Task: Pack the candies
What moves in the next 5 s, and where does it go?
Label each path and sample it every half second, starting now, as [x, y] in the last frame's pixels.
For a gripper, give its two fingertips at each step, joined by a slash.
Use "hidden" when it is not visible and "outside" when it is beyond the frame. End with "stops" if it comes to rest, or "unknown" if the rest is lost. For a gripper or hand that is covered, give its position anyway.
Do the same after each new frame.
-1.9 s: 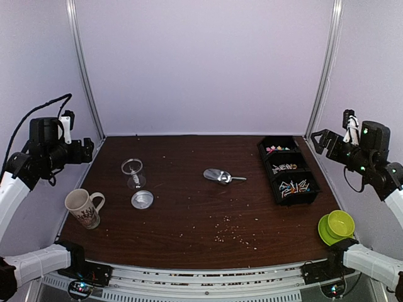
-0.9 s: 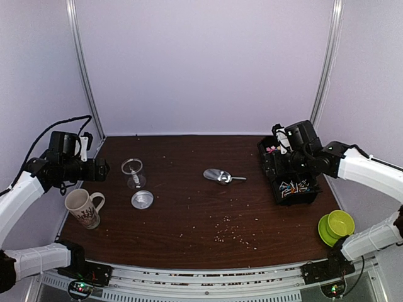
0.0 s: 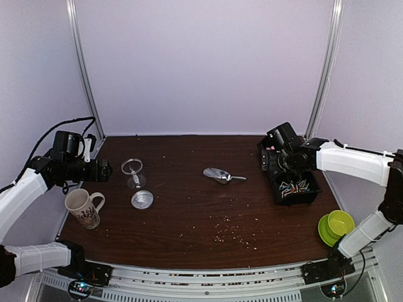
black three-compartment candy tray: [288, 170] [288, 170] [288, 170] [288, 170] [288, 170] [288, 169] [284, 165] [272, 161] [260, 156] [249, 155] [237, 156]
robot's right gripper: [265, 160]/[290, 160] [281, 160]/[302, 173] [286, 170]/[302, 182] [285, 167]/[301, 180] [284, 168]/[297, 178] [283, 166]/[294, 172] [279, 164]/[291, 169] [266, 159]/[278, 162] [257, 158]/[269, 159] [252, 162]/[263, 159] [243, 161]/[254, 156]

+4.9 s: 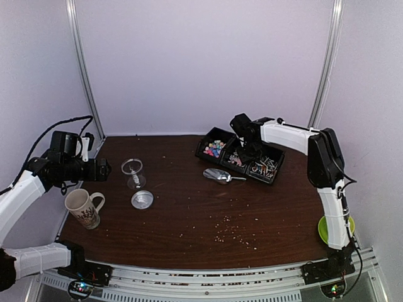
black three-compartment candy tray: [239, 155] [223, 159] [215, 161] [215, 161] [215, 161] [215, 161] [215, 161] [209, 162] [204, 165] stops
metal scoop: [220, 176] [221, 182] [222, 187] stops
robot's right gripper: [244, 161]/[256, 157] [230, 167]/[240, 158] [216, 171]/[224, 160] [209, 175]/[221, 161] [228, 156]/[247, 151] [227, 164]/[242, 162] [227, 165]/[235, 163] [219, 164]/[226, 162] [214, 167]/[223, 161] [219, 167]/[236, 154] [227, 182]/[239, 171]

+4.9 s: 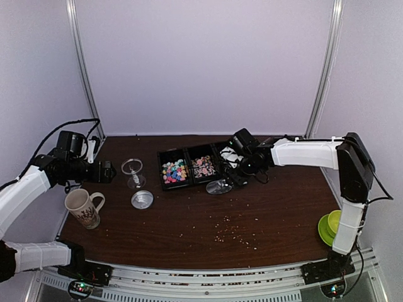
metal scoop: [222, 186] [220, 186] [219, 185] [221, 187] [232, 172] [244, 170] [249, 171] [249, 171] [249, 171] [256, 168] [266, 160]
clear plastic jar: [133, 174] [133, 174] [133, 174] [133, 174] [133, 174] [133, 174] [133, 174] [133, 172] [132, 167] [158, 168] [192, 174]
robot's left gripper: [94, 173]/[116, 173] [94, 174]/[116, 174] [95, 174]/[117, 173] [95, 173]/[117, 173] [94, 161]/[117, 160] [109, 159]/[126, 158] [117, 164]/[127, 163] [121, 166]/[123, 166] [121, 163]/[121, 163] [141, 158]/[141, 158] [180, 161]/[180, 161]
robot's right gripper: [227, 182]/[240, 170] [226, 184]/[236, 176] [225, 184]/[229, 181] [228, 186]/[228, 186] [242, 173]/[242, 173] [256, 170]/[256, 170] [260, 172]/[260, 172] [260, 172]/[260, 172] [260, 173]/[260, 173] [265, 170]/[265, 170] [280, 161]/[280, 161]

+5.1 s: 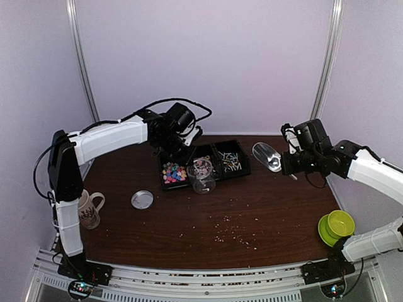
metal scoop: [269, 158] [273, 160] [273, 160] [272, 161] [261, 163] [235, 167] [226, 169] [224, 168] [222, 168] [218, 171] [214, 178]
clear plastic jar: [201, 176] [233, 184] [235, 193] [236, 196] stops
robot's left gripper: [191, 164]/[192, 164] [223, 172]/[224, 172] [227, 182]/[227, 182] [225, 180]/[234, 184] [204, 151]/[226, 161] [195, 148]/[214, 160] [201, 157]/[214, 165] [208, 164]/[213, 166] [209, 164]/[209, 164] [197, 162]/[198, 162] [193, 175]/[193, 175]
robot's right gripper: [282, 161]/[282, 161] [285, 163]/[285, 163] [285, 164]/[285, 164] [284, 164]/[284, 164] [279, 165]/[279, 165] [250, 164]/[250, 164] [239, 167]/[239, 167] [238, 166]/[238, 166] [236, 166]/[239, 164] [237, 177]/[252, 160] [235, 188]/[244, 166]

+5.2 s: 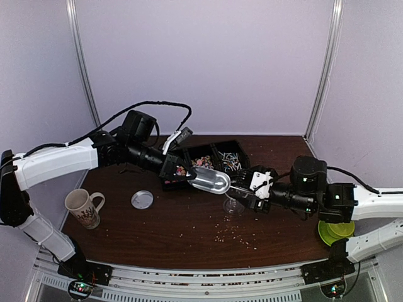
metal scoop: [212, 181] [212, 177] [212, 177] [213, 177] [213, 177] [213, 178] [213, 179] [215, 175] [221, 161] [229, 157] [233, 153]
robot's left gripper: [194, 176]/[195, 176] [195, 173]/[195, 173] [195, 174]/[196, 174] [195, 174]/[196, 174] [196, 174]/[196, 174] [196, 175]/[197, 175] [196, 175]/[196, 175] [193, 171]/[197, 172] [163, 147]/[175, 147] [135, 167]/[155, 166] [145, 194]/[166, 195]
robot's right gripper: [230, 196]/[237, 174] [227, 193]/[232, 179] [229, 187]/[232, 179] [229, 187]/[231, 180] [230, 186]/[232, 180] [230, 187]/[232, 182] [230, 188]/[230, 186] [233, 185]/[233, 183] [238, 170]/[239, 168] [244, 170]/[245, 169] [251, 164]/[252, 163]

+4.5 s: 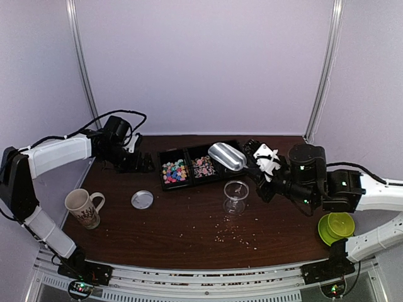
metal scoop: [229, 157] [233, 153] [237, 150] [238, 145] [246, 140] [251, 136] [249, 133] [246, 138] [245, 144] [244, 147] [245, 148]
round silver lid: [142, 199] [142, 199] [145, 201] [172, 211] [199, 221] [205, 223] stops
robot's left gripper: [134, 171]/[155, 170] [147, 195]/[167, 196] [153, 205]/[174, 208] [180, 217]/[198, 224] [214, 223]/[229, 233] [207, 192]/[221, 203] [160, 136]/[177, 143] [159, 142]/[173, 153] [166, 144]/[174, 152] [168, 150]/[173, 156] [169, 155]/[171, 157]
robot's right gripper: [245, 170]/[246, 168] [251, 164]/[252, 162] [251, 164]/[253, 163] [253, 160]/[254, 158] [262, 153]/[264, 152] [265, 151]/[266, 150] [263, 148]/[264, 147] [260, 152]/[261, 151] [258, 160]/[259, 159] stops

